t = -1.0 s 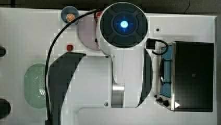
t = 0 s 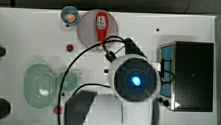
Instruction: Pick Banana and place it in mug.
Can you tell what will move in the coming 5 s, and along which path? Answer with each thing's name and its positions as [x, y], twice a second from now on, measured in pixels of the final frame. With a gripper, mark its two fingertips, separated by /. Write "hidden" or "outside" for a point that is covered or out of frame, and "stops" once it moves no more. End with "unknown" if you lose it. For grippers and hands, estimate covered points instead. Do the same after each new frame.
yellow peeled banana: hidden [113, 73] [113, 73] [113, 73] [113, 72] [114, 71] hidden [121, 66] hidden [64, 85] [52, 81]
gripper: [128, 78]/[113, 60] [125, 83]/[115, 70] [125, 80]/[115, 68] [120, 84]/[111, 75] [117, 78]/[111, 71] [118, 76]/[114, 71] [119, 76]/[114, 70] [125, 78]/[118, 70] [101, 77]/[93, 69] [59, 94]/[53, 88] [53, 85]/[47, 78]

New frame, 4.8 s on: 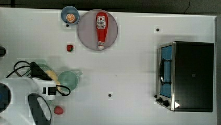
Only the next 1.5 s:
gripper: [51, 87]/[45, 81] [63, 83]/[59, 77] [73, 89]/[65, 76] [73, 86]/[64, 70]

